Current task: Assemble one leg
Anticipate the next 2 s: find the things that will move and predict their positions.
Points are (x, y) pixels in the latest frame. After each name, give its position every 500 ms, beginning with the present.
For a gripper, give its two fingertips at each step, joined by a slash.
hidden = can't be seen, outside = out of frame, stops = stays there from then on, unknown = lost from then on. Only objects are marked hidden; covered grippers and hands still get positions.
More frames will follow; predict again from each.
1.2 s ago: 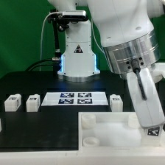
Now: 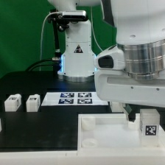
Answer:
white square tabletop: (122, 132) (122, 132) (122, 131) (122, 128) (122, 127)
gripper: (135, 122)/outside (139, 125)/(162, 125) (144, 122)/(158, 126) (150, 122)/(154, 130) (154, 121)/(153, 130)

